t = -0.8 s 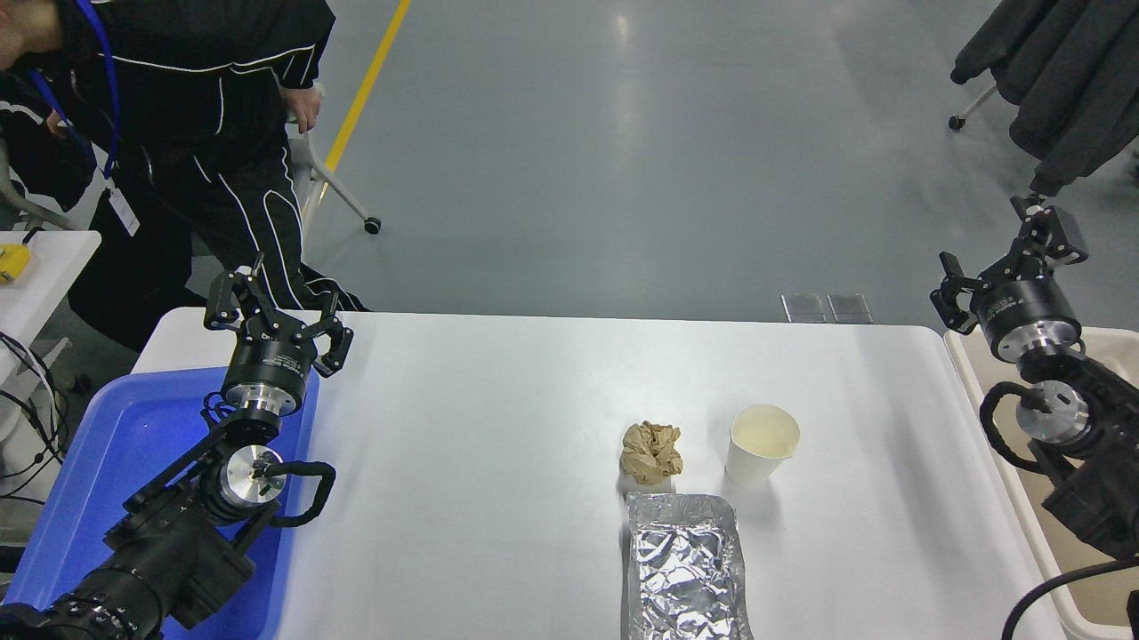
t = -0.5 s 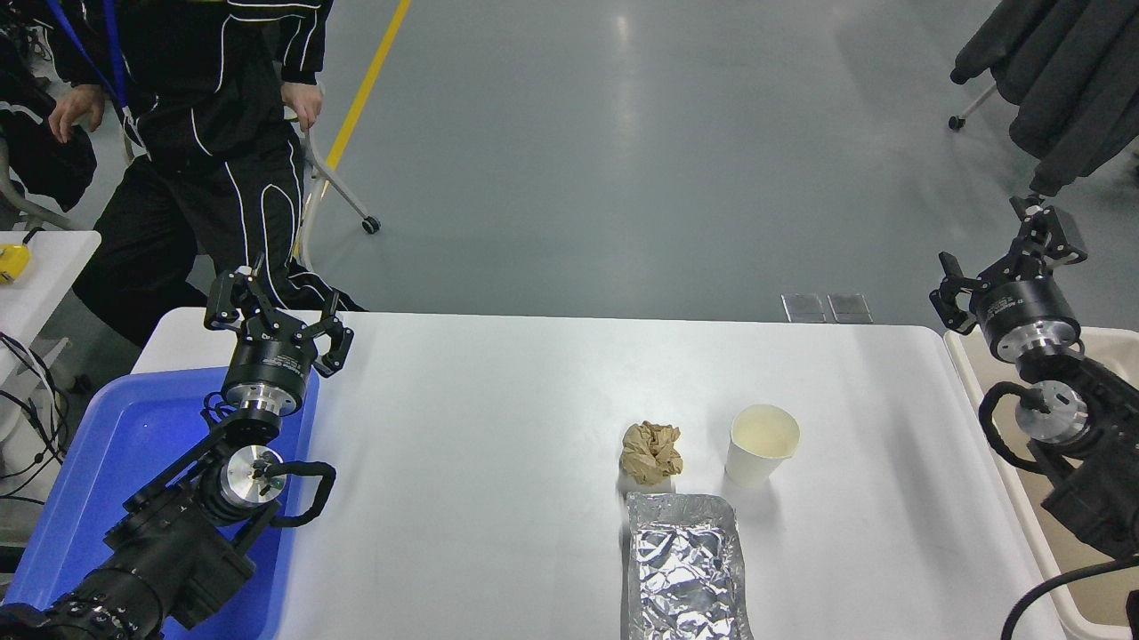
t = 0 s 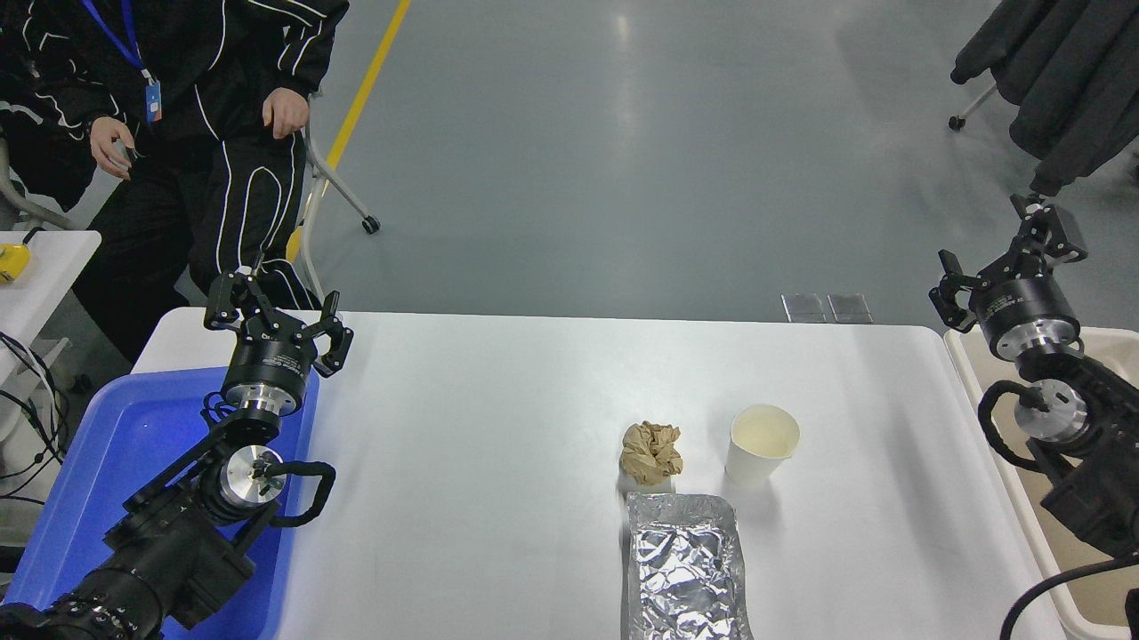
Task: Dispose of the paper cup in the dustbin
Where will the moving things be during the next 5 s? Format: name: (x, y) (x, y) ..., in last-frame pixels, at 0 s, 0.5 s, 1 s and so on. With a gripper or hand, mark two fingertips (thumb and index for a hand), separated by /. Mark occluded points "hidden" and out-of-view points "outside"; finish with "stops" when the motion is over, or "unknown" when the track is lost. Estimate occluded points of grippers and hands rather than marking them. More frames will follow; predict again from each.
right gripper: (943, 252)/(1020, 199) (946, 249)/(1022, 195) (950, 245)/(1025, 190) (957, 230)/(1023, 171) (942, 222)/(950, 158) (859, 255)/(833, 220) (754, 322)/(751, 310) (736, 366)/(731, 354) (742, 403)/(736, 390) (754, 426)/(747, 413) (786, 437)/(773, 423)
left hand: (132, 155)/(126, 176) (131, 169)/(129, 186) (126, 178)/(127, 192) (110, 175)/(111, 191) (116, 190)/(118, 205) (112, 192)/(116, 208) (103, 200)/(110, 218) stops
right hand: (265, 121)/(278, 137) (219, 150)/(222, 166) (182, 175)/(181, 192) (188, 177)/(198, 199) (197, 177)/(202, 196) (185, 180)/(188, 200) (180, 193)/(185, 212) stops

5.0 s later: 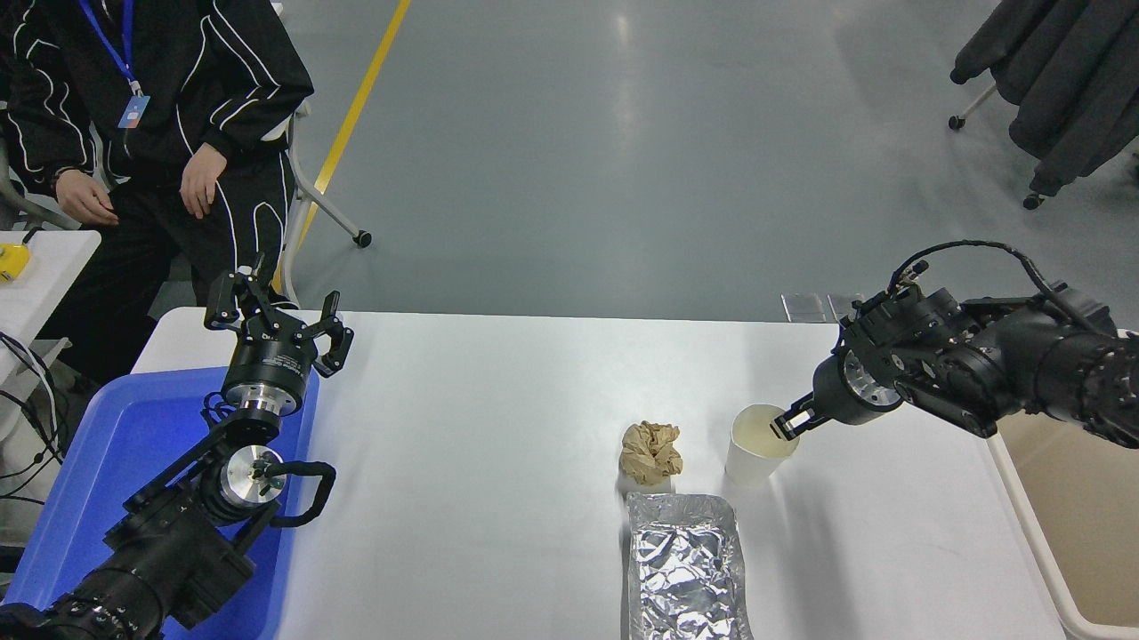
white paper cup: (762, 444) (763, 441) (748, 365) (802, 235) (954, 169) (1101, 241) hidden (1127, 473) (1086, 508) hidden hidden
right gripper: (787, 437)/(774, 423) (787, 435)/(777, 421) (776, 365)/(769, 353) (833, 249)/(829, 238) (979, 193)/(979, 181) outside outside (1127, 487)/(1118, 473) (1124, 525)/(1108, 473) (1123, 497)/(1113, 420) outside
far-left hand: outside outside outside outside outside (12, 137)/(23, 149) (12, 183)/(31, 195) (10, 204)/(34, 218) (14, 214)/(32, 226) (13, 180)/(23, 191) outside

